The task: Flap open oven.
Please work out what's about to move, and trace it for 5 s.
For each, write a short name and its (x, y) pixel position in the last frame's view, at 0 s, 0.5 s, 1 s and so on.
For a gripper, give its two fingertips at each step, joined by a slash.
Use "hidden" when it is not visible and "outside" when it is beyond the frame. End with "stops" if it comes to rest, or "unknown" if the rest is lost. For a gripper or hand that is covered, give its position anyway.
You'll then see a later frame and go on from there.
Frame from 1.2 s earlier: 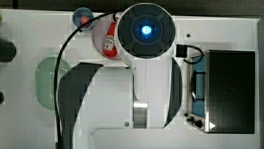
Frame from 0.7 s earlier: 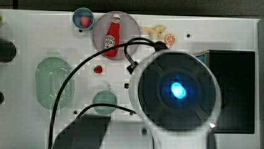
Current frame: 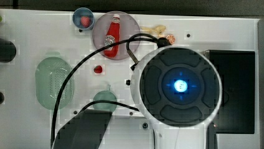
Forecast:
blue oven door with black handle: hidden hidden (198, 86) (198, 86) (198, 86) (198, 86) (198, 86) (198, 86) (191, 86) (180, 85) (176, 84)
gripper: (153, 91)/(146, 82) (163, 98)/(157, 91) (190, 97)/(182, 93) (218, 95)/(210, 92) (210, 89)/(203, 88) (207, 90)/(200, 89) (207, 90)/(200, 89) (203, 88)/(196, 88) (187, 85)/(181, 85) (170, 83)/(164, 84) (159, 90)/(155, 90)

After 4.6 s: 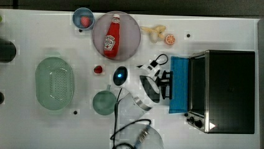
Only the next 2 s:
gripper: (167, 84)/(162, 84) (160, 90)/(155, 90) (156, 88)/(151, 87) (147, 75)/(142, 72) (144, 80)/(138, 74)

